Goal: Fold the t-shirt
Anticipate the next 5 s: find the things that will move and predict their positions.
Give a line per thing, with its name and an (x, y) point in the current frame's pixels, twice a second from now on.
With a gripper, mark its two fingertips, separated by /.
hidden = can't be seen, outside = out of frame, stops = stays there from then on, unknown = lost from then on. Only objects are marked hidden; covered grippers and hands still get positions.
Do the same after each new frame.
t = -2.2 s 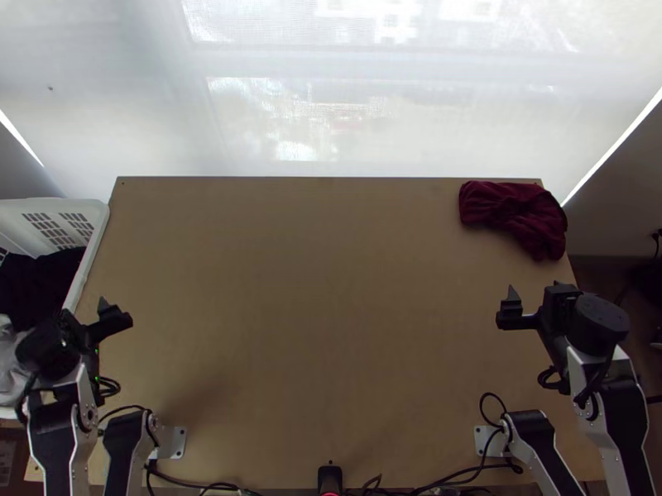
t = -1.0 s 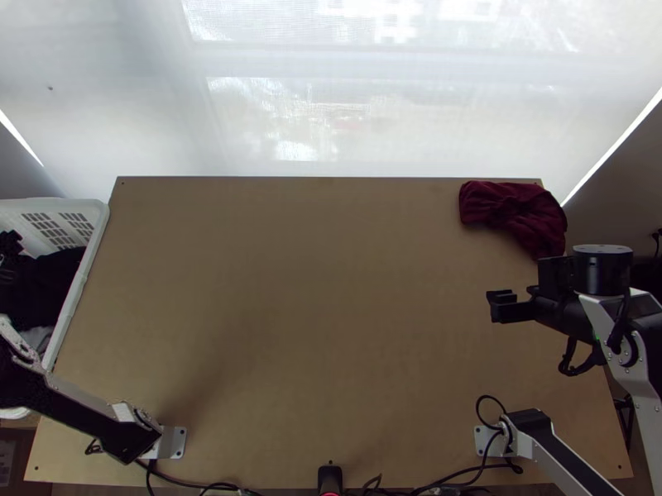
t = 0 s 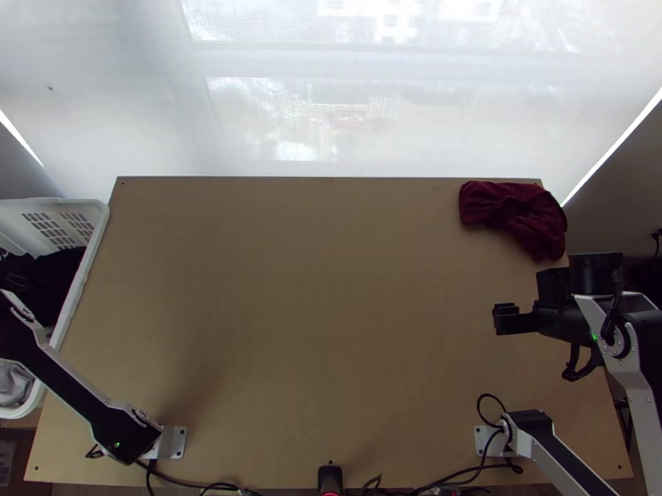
black t-shirt: (35, 287) (38, 262) (41, 237) (43, 212) (175, 257) (275, 298) (315, 322) (326, 328) stops
robot's left gripper: (1, 292)/(16, 280) outside outside outside (205, 169)/(205, 169) (382, 293)/(382, 293) (404, 311)/(427, 343) (270, 227)/(304, 250) (102, 239)/(146, 241) (78, 306)/(121, 297) (84, 338)/(126, 326)
robot's right gripper: (489, 312)/(532, 307) (491, 312)/(535, 308) (483, 317)/(526, 309) (476, 337)/(517, 323) (477, 334)/(518, 320) (492, 324)/(536, 317) (493, 321)/(537, 315) (445, 280)/(482, 263) (321, 283)/(348, 255) (245, 317)/(268, 286) (227, 313)/(243, 291)

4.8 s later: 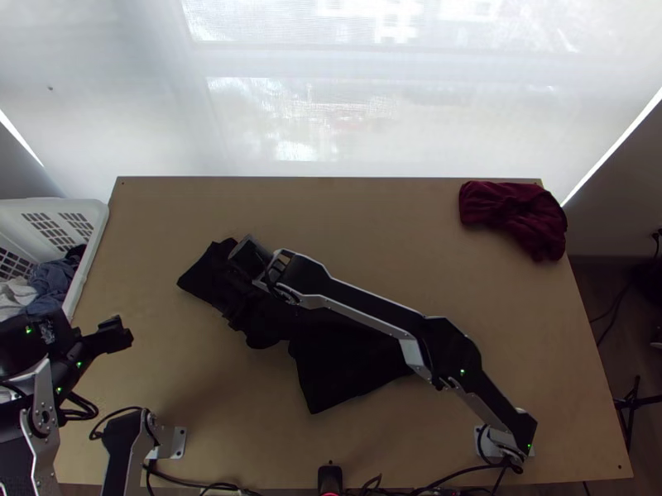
black t-shirt: (326, 328) (326, 328) (326, 304) (334, 284) (346, 277) (349, 277) (351, 275) (345, 263) (311, 220) (259, 188) (246, 171)
robot's left gripper: (81, 329)/(123, 318) (90, 343)/(131, 331) (101, 330)/(139, 319) (135, 315)/(170, 310) (195, 292)/(226, 298) (242, 285)/(270, 298) (266, 289)/(268, 291) (242, 252)/(242, 252) (160, 176)/(160, 176) (43, 111)/(43, 111) outside
robot's right gripper: (226, 315)/(247, 286) (238, 290)/(239, 289) (276, 224)/(276, 223) (370, 184)/(370, 184) (407, 194)/(407, 194) (409, 193)/(409, 193) (410, 192)/(410, 191) (420, 180)/(421, 180) (421, 146)/(421, 146) (427, 125)/(427, 125) (441, 116)/(441, 116)

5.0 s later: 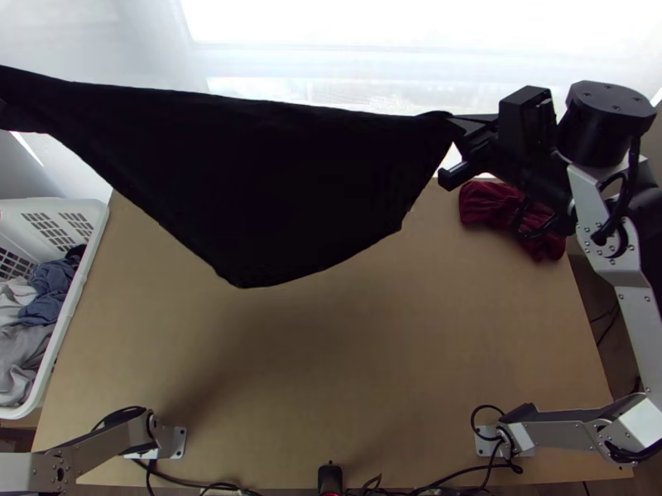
black t-shirt: (246, 171) (269, 208) (278, 249) (302, 239) (328, 233) (330, 248) (329, 252) stops
robot's left gripper: outside outside (1, 151)/(1, 151) (120, 94)/(120, 94) (181, 101)/(212, 103) (217, 187)/(251, 196) (196, 203)/(229, 208) (270, 260)/(296, 280) (304, 284)/(325, 308) (312, 289)/(332, 314) (316, 299)/(321, 305)
robot's right gripper: (441, 116)/(441, 116) (472, 113)/(473, 113) (468, 174)/(468, 173) (428, 172)/(428, 172) (430, 176)/(430, 176) (423, 192)/(423, 192) (429, 211)/(429, 211) (418, 216)/(442, 207) (426, 212)/(463, 203) (436, 219)/(475, 210) (439, 219)/(478, 211)

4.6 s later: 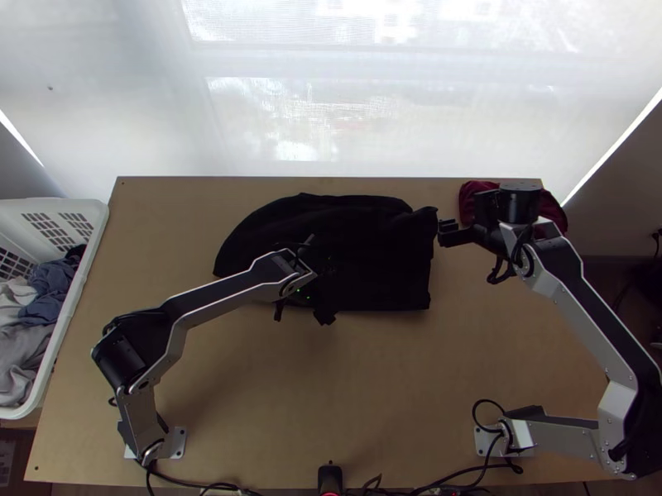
black t-shirt: (329, 252) (326, 258) (324, 263) (289, 280) (255, 296) (248, 300) (248, 300) (248, 299) (248, 298) stops
robot's left gripper: (312, 290)/(331, 314) (317, 301)/(318, 302) (258, 306)/(259, 306) (150, 312)/(151, 312) (140, 302)/(173, 319) (180, 351)/(206, 376) (204, 365)/(226, 391) (215, 374)/(229, 392) (224, 382)/(224, 382) (222, 365)/(222, 365) (202, 333)/(202, 333)
robot's right gripper: (437, 219)/(475, 211) (439, 219)/(478, 211) (441, 219)/(481, 211) (426, 221)/(463, 210) (397, 269)/(427, 246) (389, 286)/(417, 259) (383, 288)/(411, 261) (374, 297)/(400, 267) (361, 339)/(379, 304) (355, 348)/(370, 312) (349, 341)/(359, 312)

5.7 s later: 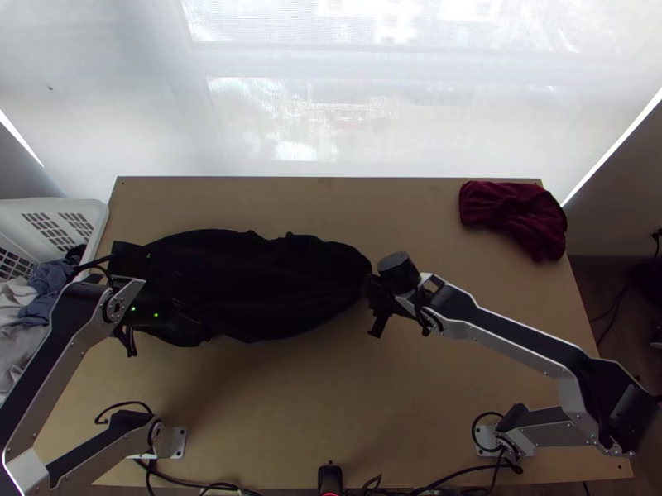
black t-shirt: (244, 285) (254, 272) (277, 208) (281, 196) (288, 192) (308, 221) (324, 269) (327, 293) (327, 296) (329, 267) (327, 257)
robot's left gripper: (188, 314)/(188, 314) (160, 254)/(160, 254) (100, 161)/(100, 161) (48, 120)/(48, 120) outside outside outside (19, 234)/(19, 234) (143, 221)/(143, 221) (185, 177)/(185, 177) (199, 160)/(199, 160)
robot's right gripper: (365, 292)/(365, 291) (395, 234)/(395, 233) (440, 172)/(441, 171) (494, 127)/(495, 126) (552, 98)/(554, 97) (616, 120)/(617, 119) outside (602, 231)/(603, 231) (481, 204)/(482, 204) (450, 168)/(451, 168) (435, 163)/(435, 162)

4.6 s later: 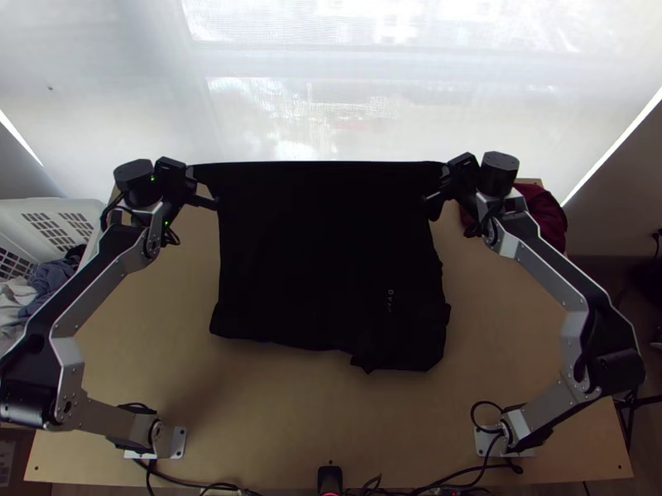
black t-shirt: (329, 261) (327, 256) (327, 258) (327, 262) (327, 262) (328, 269) (328, 274) (329, 277) (330, 279) stops
robot's left gripper: (187, 167)/(187, 167) (201, 160)/(201, 160) (203, 166)/(203, 166) (210, 178)/(210, 178) (207, 177)/(207, 177) (207, 192)/(207, 192) (214, 215)/(214, 215) (216, 239)/(216, 239) (222, 251)/(222, 251) (221, 256)/(221, 256) (218, 257)/(218, 257)
robot's right gripper: (447, 163)/(447, 162) (432, 163)/(433, 163) (424, 172)/(424, 172) (419, 182)/(420, 182) (421, 182)/(422, 181) (423, 192)/(423, 191) (420, 210)/(421, 210) (417, 237)/(417, 236) (417, 250)/(417, 250) (415, 259)/(416, 258) (416, 257)/(416, 257)

